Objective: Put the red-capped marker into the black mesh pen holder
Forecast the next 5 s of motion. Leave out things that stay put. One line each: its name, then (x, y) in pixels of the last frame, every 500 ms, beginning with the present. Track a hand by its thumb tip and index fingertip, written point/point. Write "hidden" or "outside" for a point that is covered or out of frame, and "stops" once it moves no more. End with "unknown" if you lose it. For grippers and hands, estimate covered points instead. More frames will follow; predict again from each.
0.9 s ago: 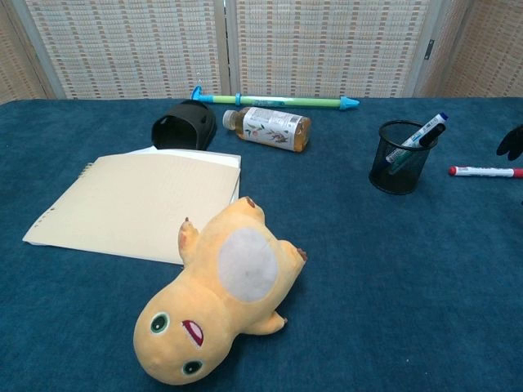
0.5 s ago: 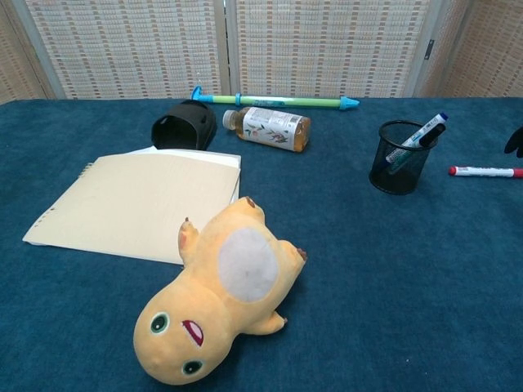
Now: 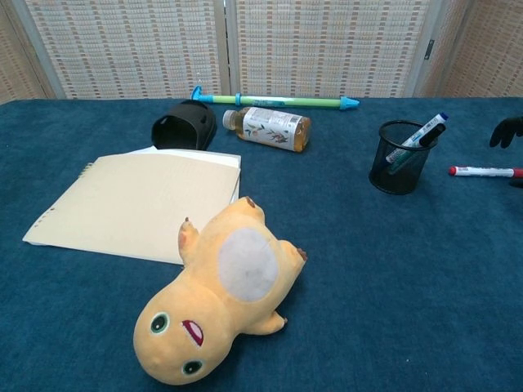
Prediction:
red-capped marker: (494, 172) (494, 172) (494, 173) (496, 177) (495, 180) (495, 174) (504, 141) (498, 106) (466, 94) (429, 105) (415, 112)
five-fingered robot hand: (511, 183)/(492, 145) (483, 186)/(472, 158) (471, 188)/(461, 167) (467, 183)/(463, 171) (465, 183)/(462, 171) (465, 174)/(462, 163) (477, 140)/(473, 128) (475, 99)/(469, 88) (446, 78)/(439, 69) (409, 89)/(403, 81) (394, 99)/(388, 91)

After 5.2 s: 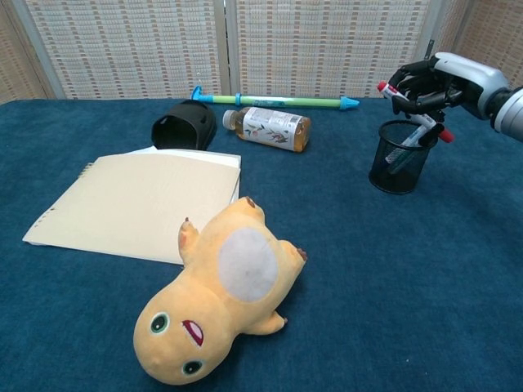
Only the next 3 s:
red-capped marker: (415, 112) (403, 103) (389, 109) (386, 119) (392, 138) (393, 143) (393, 143)
blue and white marker: (414, 139) (414, 139) (414, 138) (411, 137) (404, 132) stops
black-capped marker: (417, 149) (416, 149) (416, 149) (415, 148) (408, 147) (404, 149) (404, 149)
five-fingered robot hand: (393, 100)/(387, 92) (381, 90)/(376, 83) (368, 95)/(362, 88) (365, 103)/(359, 96) (377, 122)/(368, 99) (410, 154)/(390, 89) (441, 178)/(413, 88)

